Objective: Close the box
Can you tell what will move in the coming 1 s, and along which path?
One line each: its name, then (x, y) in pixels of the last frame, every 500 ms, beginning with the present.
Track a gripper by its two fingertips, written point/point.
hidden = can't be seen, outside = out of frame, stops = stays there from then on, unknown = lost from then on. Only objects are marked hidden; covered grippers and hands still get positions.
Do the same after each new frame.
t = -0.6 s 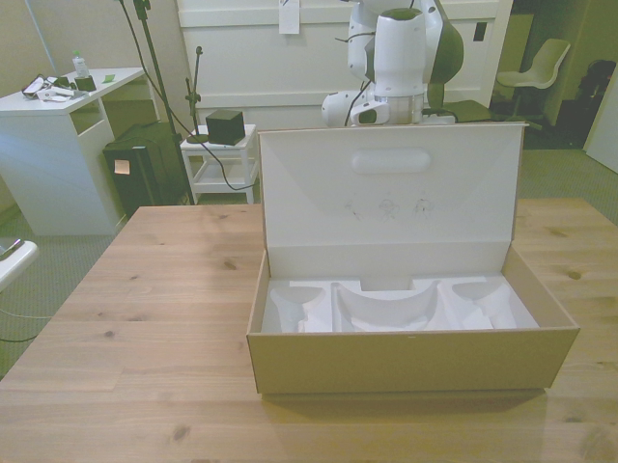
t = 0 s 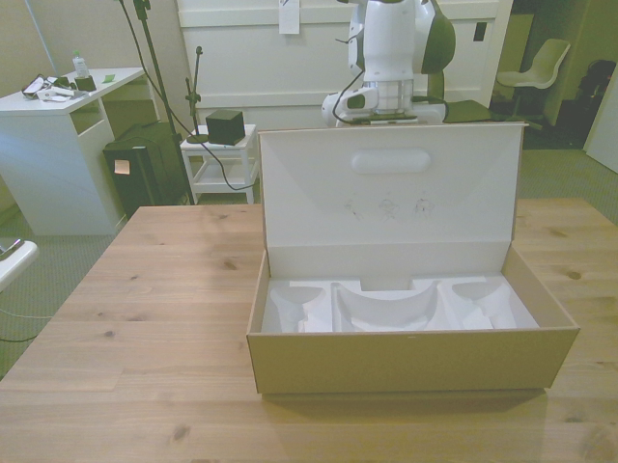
cardboard box with hinged lid: (401, 264) (401, 264) (406, 282)
gripper: (367, 195)/(407, 193) (338, 160)/(383, 159) (290, 181)/(341, 182)

